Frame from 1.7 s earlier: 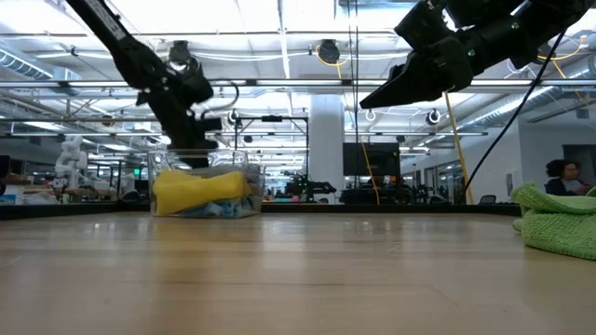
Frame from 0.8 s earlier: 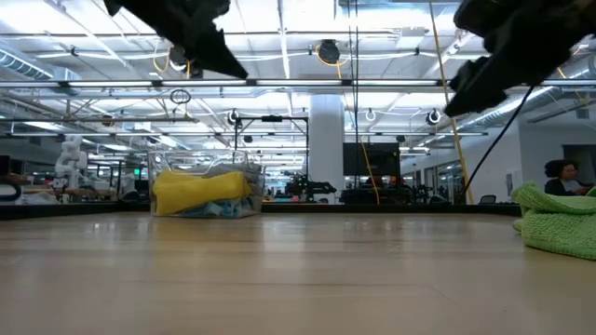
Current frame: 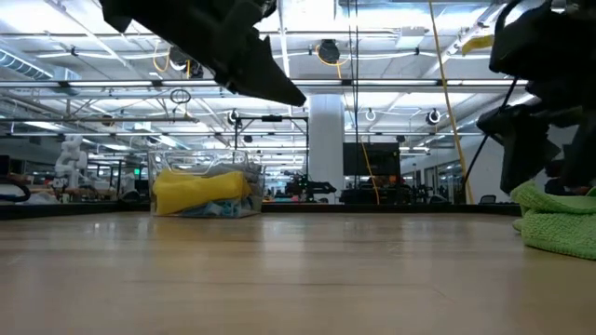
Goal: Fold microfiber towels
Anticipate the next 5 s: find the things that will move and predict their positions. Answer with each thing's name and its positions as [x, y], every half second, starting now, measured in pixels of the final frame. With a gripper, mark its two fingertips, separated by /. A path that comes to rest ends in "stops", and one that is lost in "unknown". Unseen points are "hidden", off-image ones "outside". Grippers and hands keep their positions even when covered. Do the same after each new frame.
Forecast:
green microfiber towel: [570, 223] [566, 210] [538, 190] [499, 181] [462, 180] [429, 175] [415, 170] [411, 165] [406, 161] [400, 158] [386, 160]
robot's left gripper: [303, 101]/[304, 101] [312, 92]/[315, 89] [324, 61]/[328, 56] [330, 62]/[334, 53] [334, 73]/[336, 65] [347, 80]/[350, 72] [354, 64]/[355, 60] [354, 63]/[355, 56] [357, 63]/[359, 46] [362, 56]/[362, 44] [353, 71]/[353, 71]
robot's right gripper: [557, 199]/[507, 203] [542, 215]/[528, 215] [445, 115]/[445, 115] [384, 93]/[384, 93] [363, 86]/[363, 86] [352, 78]/[352, 79] [348, 64]/[348, 64] [346, 52]/[346, 52] [346, 50]/[345, 50] [344, 44]/[344, 44] [354, 67]/[353, 71]

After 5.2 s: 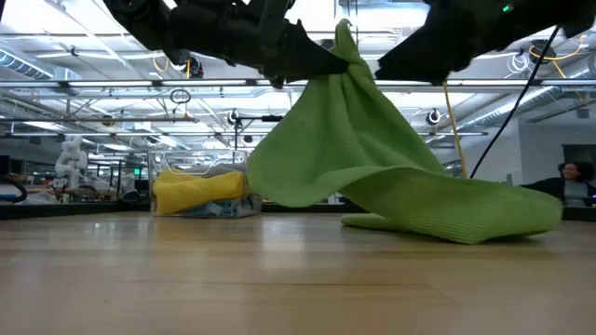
green microfiber towel: [380, 162] [356, 167] [355, 167] [354, 170] [353, 170] [355, 169] [361, 171] [360, 174] [353, 170] [346, 166] [338, 167]
robot's left gripper: [347, 68]/[347, 67] [339, 84]/[340, 83] [337, 87]/[338, 86] [336, 91]/[336, 91] [336, 90]/[337, 90] [335, 95]/[336, 94] [341, 78]/[347, 70] [345, 65]/[349, 58] [356, 62]/[356, 62] [339, 46]/[339, 46] [326, 42]/[326, 42]
robot's right gripper: [375, 76]/[375, 86] [400, 78]/[407, 91] [356, 51]/[370, 67] [341, 57]/[358, 74] [329, 66]/[339, 79] [346, 66]/[346, 66] [359, 81]/[359, 81] [356, 86]/[357, 86] [357, 86]/[357, 86] [430, 137]/[427, 138] [396, 162]/[385, 158]

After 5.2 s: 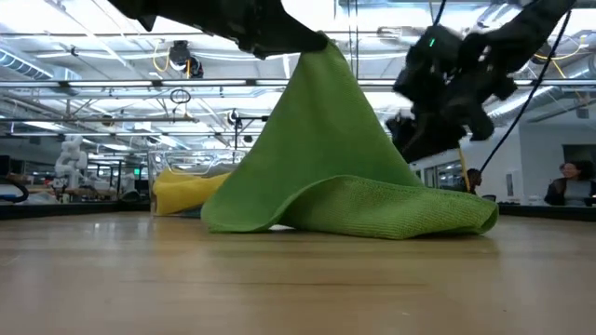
green microfiber towel: [334, 167] [337, 177] [347, 166] [327, 170] [312, 173] [312, 172] [318, 173] [325, 173] [330, 173] [329, 173] [311, 176]
robot's left gripper: [325, 45]/[325, 44] [316, 69]/[316, 69] [323, 32]/[323, 32] [299, 66]/[300, 67] [289, 76]/[289, 76] [295, 72]/[296, 72] stops
robot's right gripper: [393, 172]/[381, 172] [405, 194]/[404, 195] [409, 93]/[409, 93] [396, 140]/[396, 141] [439, 172]/[433, 170] [403, 170]/[407, 176] [394, 210]/[402, 205] [433, 186]/[437, 179] [454, 168]/[455, 164] [478, 171]/[482, 174] [477, 198]/[479, 198]

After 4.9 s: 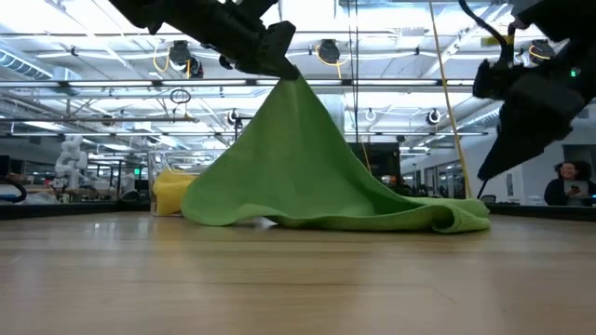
green microfiber towel: [311, 176] [311, 176] [314, 175] [316, 175] [312, 174] [312, 175] [312, 175] [312, 175] [312, 175] [316, 170] [335, 147]
robot's left gripper: [298, 75]/[299, 75] [299, 75]/[299, 75] [299, 75]/[300, 75] [299, 75]/[299, 75] [301, 74]/[301, 74] [302, 77]/[303, 77] [302, 77]/[303, 77] [302, 77]/[303, 77] [302, 78]/[302, 78] [302, 78]/[303, 78] [310, 49]/[310, 48]
robot's right gripper: [479, 184]/[481, 187] [498, 226]/[499, 223] [446, 205]/[445, 205] [409, 171]/[415, 173] [419, 171]/[428, 172] [463, 199]/[470, 191] [455, 210]/[459, 201] [453, 207]/[453, 207] [451, 209]/[455, 204] [446, 214]/[449, 212] [433, 184]/[433, 184]

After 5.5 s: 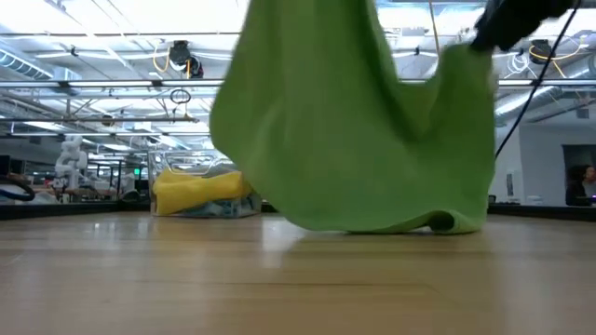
green microfiber towel: [354, 124] [376, 133] [391, 140] [376, 137] [363, 106] [386, 128] [357, 189] [366, 186] [379, 147] [389, 88] [369, 166]
robot's left gripper: outside outside [256, 51]/[256, 51] outside outside [280, 13]/[281, 13] [279, 56]/[279, 56] [291, 76]/[291, 76] outside outside [234, 49]/[234, 49]
robot's right gripper: [467, 65]/[467, 65] outside [499, 66]/[499, 66] [581, 48]/[581, 48] outside [500, 79]/[500, 79] [504, 160]/[504, 160] [473, 163]/[473, 163] [482, 120]/[482, 120] outside [461, 52]/[461, 52]

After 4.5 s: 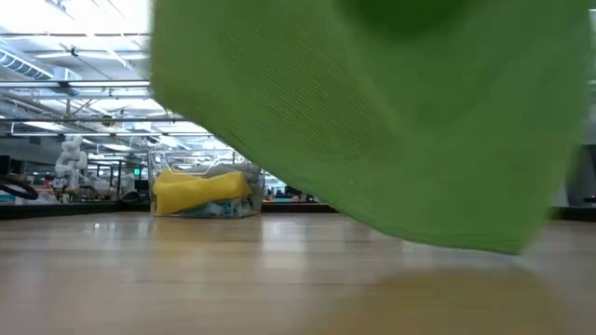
green microfiber towel: [389, 88] [369, 166] [335, 201] [334, 207] [331, 211] [329, 216] [328, 218] [328, 218] [330, 216] [337, 212] [344, 208]
robot's left gripper: outside [234, 49]/[234, 49] [233, 111]/[233, 111] [255, 134]/[255, 134] [259, 137]/[261, 137] [261, 107]/[268, 107] [303, 52]/[309, 43] [415, 115]/[430, 115] [487, 148]/[516, 151] [478, 213]/[504, 229] [474, 193]/[476, 194]
robot's right gripper: outside [461, 52]/[461, 52] [399, 142]/[399, 142] [402, 166]/[402, 166] [406, 183]/[410, 183] [423, 165]/[432, 169] [455, 168]/[460, 174] [484, 169]/[484, 187] [506, 141]/[497, 162] [576, 150]/[550, 176] [594, 186]/[560, 205]

